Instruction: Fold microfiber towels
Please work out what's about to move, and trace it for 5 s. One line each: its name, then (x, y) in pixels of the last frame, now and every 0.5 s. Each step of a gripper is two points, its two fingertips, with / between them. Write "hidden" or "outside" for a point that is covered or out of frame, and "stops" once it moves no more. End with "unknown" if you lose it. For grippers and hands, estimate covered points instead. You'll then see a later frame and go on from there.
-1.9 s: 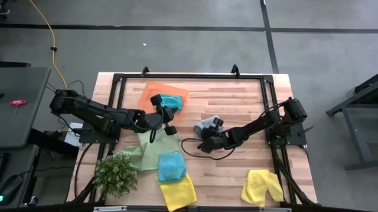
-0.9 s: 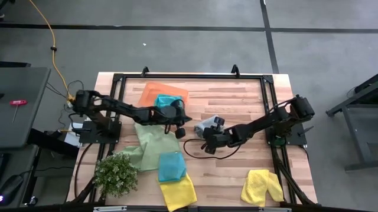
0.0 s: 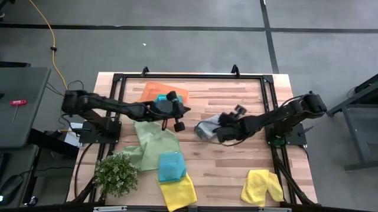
gray towel: (209, 128) (209, 128) (208, 128) (205, 129) (205, 128) (197, 118) (179, 105) (167, 99) (166, 103) (166, 106) (170, 106)
robot's left gripper: (190, 109)/(190, 109) (176, 112)/(176, 112) (169, 115)/(169, 115) (168, 110)/(168, 110) (157, 94)/(157, 94) (155, 97)/(155, 97) (145, 98)/(145, 98) (144, 101)/(144, 101) stops
robot's right gripper: (225, 118)/(227, 115) (220, 122)/(225, 116) (216, 123)/(220, 119) (212, 129)/(216, 125) (213, 123)/(213, 122) (203, 112)/(203, 112) (188, 95)/(188, 95) (167, 95)/(167, 95) (172, 104)/(172, 104) (175, 108)/(177, 106) (181, 103)/(187, 99)

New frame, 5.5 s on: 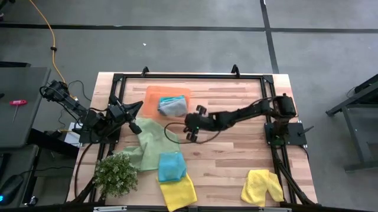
gray towel: (173, 107) (174, 101) (175, 97) stops
folded teal towel: (171, 104) (171, 99) (171, 96) stops
orange plastic tray: (167, 102) (167, 100) (167, 97) (167, 97) stops
robot's left gripper: (143, 102)/(143, 102) (143, 102)/(143, 102) (143, 102)/(143, 102) (144, 102)/(144, 102) (144, 103)/(144, 103) (144, 103)/(144, 103) (145, 106)/(145, 106) (145, 112)/(145, 112) (166, 115)/(168, 119) (161, 146)/(160, 156) (155, 160)/(154, 169)
robot's right gripper: (186, 125)/(187, 120) (184, 117)/(184, 116) (183, 106)/(183, 106) (174, 101)/(174, 101) (167, 97)/(167, 97) (168, 98)/(168, 98) (174, 85)/(174, 85) (201, 106)/(201, 106) (215, 112)/(215, 112) stops

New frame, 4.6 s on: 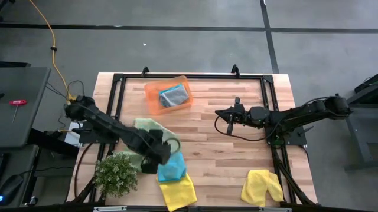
light green towel: (151, 147) (151, 147) (151, 147) (152, 144) (154, 140) (167, 132) (182, 126) (186, 126) stops
robot's left gripper: (159, 150)/(158, 160) (154, 160)/(152, 169) (149, 164)/(148, 173) (148, 168)/(148, 169) (156, 136)/(156, 136) (180, 114)/(180, 114) (204, 114)/(204, 114) (211, 116)/(211, 116) (213, 120)/(213, 120) stops
robot's right gripper: (215, 112)/(215, 112) (215, 112)/(215, 111) (215, 111)/(215, 111) (215, 111)/(215, 111) (215, 111)/(215, 111) (215, 113)/(215, 112) (214, 120)/(216, 114) (217, 132)/(218, 125) (215, 140)/(217, 133) (211, 143)/(212, 135) (213, 140)/(213, 140)

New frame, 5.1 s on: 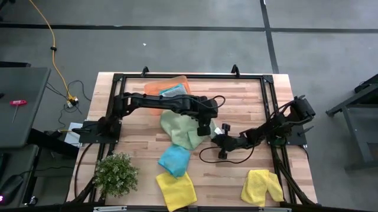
robot's left gripper: (209, 119)/(209, 119) (197, 115)/(198, 117) (190, 127)/(190, 132) (191, 131)/(191, 136) (190, 130)/(190, 135) (190, 135)/(191, 139) (192, 135)/(193, 139) (192, 136)/(194, 140) (193, 135)/(194, 139) (191, 136)/(190, 141) (192, 132)/(191, 138)
robot's right gripper: (213, 140)/(213, 140) (216, 133)/(216, 133) (221, 133)/(221, 133) stops

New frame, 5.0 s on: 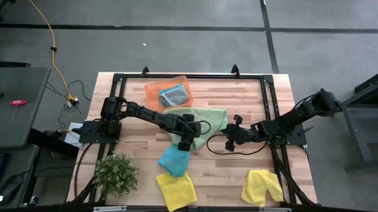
robot's left gripper: (192, 132)/(191, 138) (194, 134)/(193, 134) (192, 120)/(192, 120) (191, 127)/(191, 129) (195, 129)/(194, 136) (194, 133)/(192, 140) (194, 135)/(192, 142) (193, 135)/(193, 137) (193, 136)/(191, 141) (195, 135)/(193, 142) (195, 131)/(194, 137)

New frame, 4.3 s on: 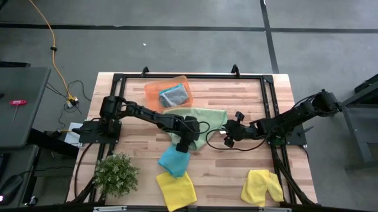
light green towel: (193, 125) (193, 125) (194, 124) (194, 124) (194, 124) (194, 124) (194, 122) (196, 120) stops
robot's left gripper: (194, 136)/(192, 142) (195, 134)/(193, 141) (196, 130)/(195, 135) (198, 131)/(196, 136) (198, 132)/(197, 136) (199, 131)/(198, 134) (196, 124)/(196, 124) (191, 108)/(191, 108) (186, 106)/(186, 106) stops
robot's right gripper: (222, 128)/(222, 126) (222, 128)/(222, 126) (222, 128)/(222, 126) (222, 128)/(223, 126) (222, 128)/(222, 126) (222, 128)/(223, 126) (225, 125)/(226, 123) (226, 125)/(228, 119) (229, 126)/(232, 119) (226, 125)/(229, 119) (226, 125)/(227, 122)

